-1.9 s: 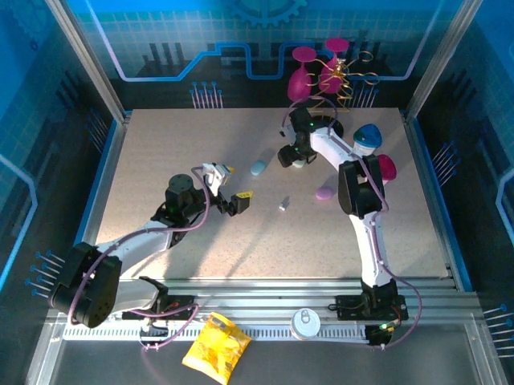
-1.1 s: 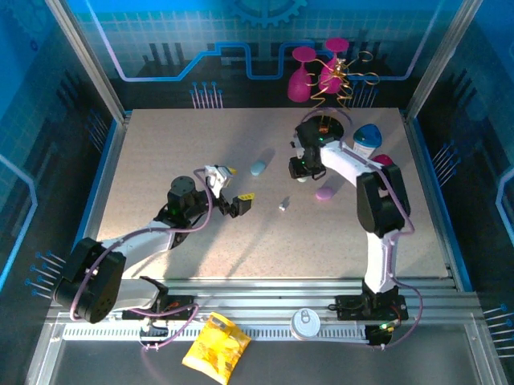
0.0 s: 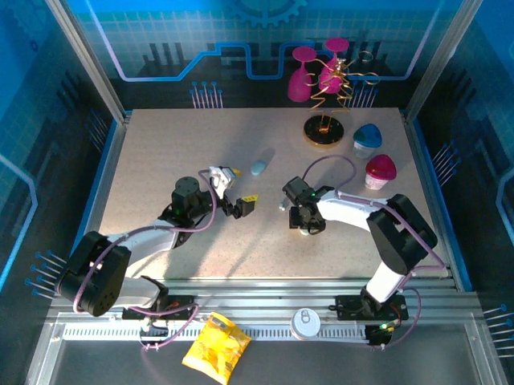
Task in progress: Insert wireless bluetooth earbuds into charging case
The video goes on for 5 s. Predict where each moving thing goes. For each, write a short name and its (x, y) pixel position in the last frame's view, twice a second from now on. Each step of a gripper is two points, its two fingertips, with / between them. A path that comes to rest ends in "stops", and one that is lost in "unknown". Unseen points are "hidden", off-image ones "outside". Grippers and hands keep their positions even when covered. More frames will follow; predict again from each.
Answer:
mint green charging case: (307, 227) (306, 224) (306, 213) (305, 202) (301, 204) (300, 200) (300, 199) (292, 196) (274, 190) (271, 201) (269, 203)
robot's left gripper: (241, 172)/(258, 194) (242, 172)/(259, 194) (250, 172)/(267, 197) (277, 189)/(289, 216) (292, 194)/(301, 212) (296, 189)/(303, 203) (298, 192)/(303, 201) (290, 189)/(296, 198) (272, 185)/(275, 195) (271, 198)/(271, 208) (269, 202)/(268, 211)
robot's right gripper: (297, 222)/(312, 223) (301, 220)/(311, 221) (300, 203)/(309, 205) (302, 188)/(309, 192) (300, 192)/(306, 198) (299, 187)/(304, 193) (298, 183)/(306, 195) (300, 179)/(316, 189) (286, 198)/(297, 185) (279, 214)/(283, 199) (271, 209)/(274, 195)

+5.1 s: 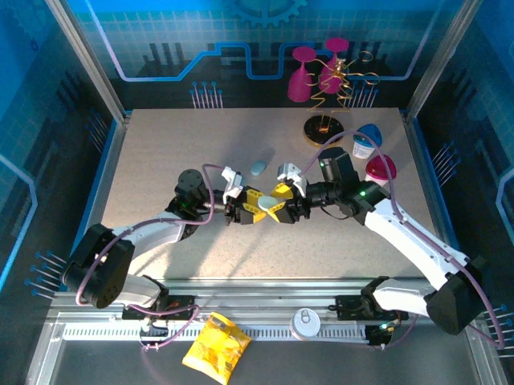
mint green charging case: (268, 204) (268, 202) (268, 203) (268, 203) (269, 203) (272, 196) stops
robot's left gripper: (269, 202)/(268, 212) (269, 201)/(268, 211) (269, 204)/(267, 213) (269, 204)/(267, 213) (269, 205)/(267, 215) (270, 185)/(269, 211) (269, 184)/(270, 206) (270, 186)/(269, 205) (270, 188)/(269, 205) (270, 189)/(269, 205) (270, 193)/(269, 202)
robot's right gripper: (269, 209)/(273, 195) (268, 208)/(272, 195) (273, 194)/(278, 183) (272, 199)/(276, 187) (273, 193)/(273, 193) (280, 185)/(280, 185) stops

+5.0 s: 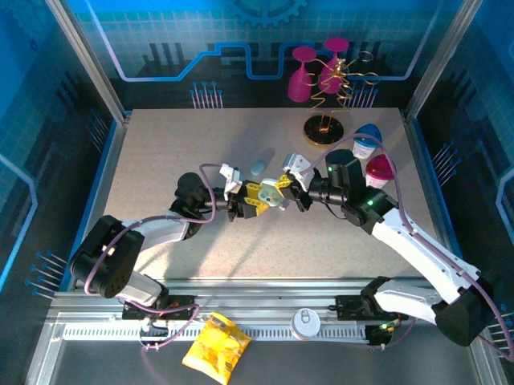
mint green charging case: (271, 192) (270, 192) (266, 188) (263, 184) (260, 182) (257, 182) stops
robot's left gripper: (270, 193)/(269, 202) (269, 191)/(269, 201) (269, 189)/(269, 198) (264, 184)/(265, 193) (258, 182)/(260, 191) (253, 182)/(255, 191) stops
robot's right gripper: (277, 183)/(277, 182) (275, 185)/(278, 179) (272, 187)/(278, 176) (279, 183)/(293, 165) (303, 168)/(320, 169) (285, 192)/(298, 192) (280, 198)/(289, 198) (278, 203)/(284, 203) (280, 204)/(283, 204) (281, 201)/(283, 202) (278, 192)/(279, 194)

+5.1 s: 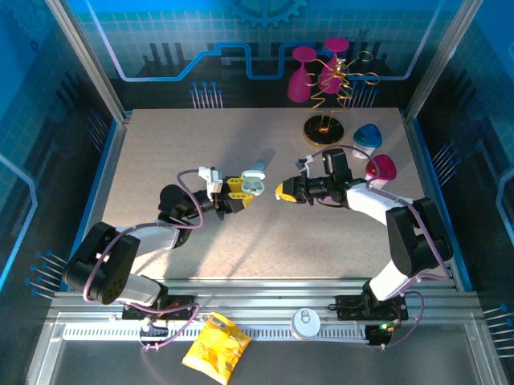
mint green charging case: (253, 183) (253, 183) (253, 183) (253, 183) (251, 178) (247, 171) (244, 164) stops
mint green earbud: (278, 197) (275, 195) (276, 193) (277, 191) (268, 185) (254, 178) (243, 172) hidden hidden hidden hidden
robot's left gripper: (251, 183)/(253, 192) (251, 183)/(253, 192) (251, 183)/(253, 192) (251, 183)/(253, 192) (251, 181)/(253, 189) (244, 168)/(249, 176) stops
robot's right gripper: (277, 192)/(279, 193) (275, 189)/(275, 191) (276, 189)/(276, 191) (278, 187)/(279, 189) (279, 182)/(280, 184) (261, 174)/(262, 176) (241, 170)/(243, 170) (240, 166)/(242, 166) (236, 168)/(240, 167) (236, 168)/(242, 167) (238, 168)/(244, 166)

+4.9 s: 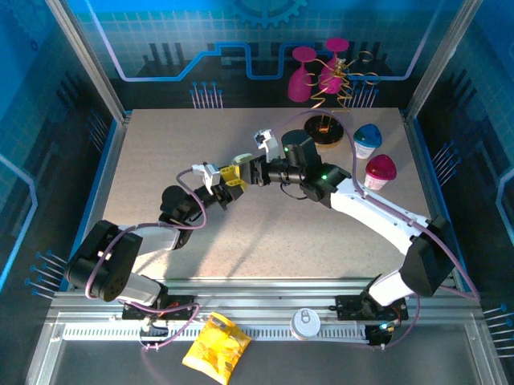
mint green charging case: (243, 167) (243, 166) (243, 167) (243, 167) (243, 166) (237, 164) (232, 162) (222, 158) (218, 152) stops
mint green earbud: hidden (239, 171) (239, 172) hidden (239, 172) (234, 170) (229, 168) (219, 164) (215, 158) stops
robot's left gripper: (242, 168)/(247, 175) (241, 167)/(247, 174) (241, 167)/(246, 174) (241, 167)/(246, 175) (241, 167)/(246, 174) (241, 168)/(246, 175) (231, 164)/(237, 171) (220, 159)/(226, 166) (215, 154)/(222, 161) stops
robot's right gripper: (237, 168)/(243, 166) (240, 166)/(246, 164) (239, 168)/(244, 167) (235, 174)/(240, 172) (240, 169)/(247, 166) (234, 170)/(240, 167) (252, 169)/(260, 166) (246, 183)/(255, 183) (210, 195)/(219, 194) (209, 201)/(216, 200) (206, 201)/(213, 201)

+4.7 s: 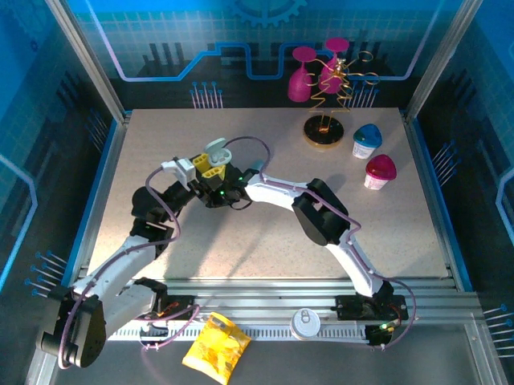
mint green charging case: (218, 153) (219, 153) (219, 153) (220, 155) (226, 161) (230, 165) (230, 166) (230, 167) stops
mint green earbud: (216, 159) (216, 159) (217, 159) (218, 160) (223, 167) (227, 170) (227, 171) (227, 172) (227, 171) (229, 172) hidden
robot's left gripper: (215, 155)/(222, 162) (214, 154)/(221, 161) (214, 154)/(222, 161) (216, 156)/(223, 162) (224, 164)/(230, 170) (228, 167)/(233, 174) (228, 168)/(233, 175) stops
robot's right gripper: (208, 201)/(215, 201) (208, 201)/(212, 201) (219, 206)/(223, 206) (262, 189)/(265, 189) (255, 170)/(259, 168) (237, 162)/(240, 158) (237, 164)/(241, 161) (237, 169)/(243, 162) (234, 170)/(246, 157) (245, 146)/(259, 136) (240, 157)/(254, 148)

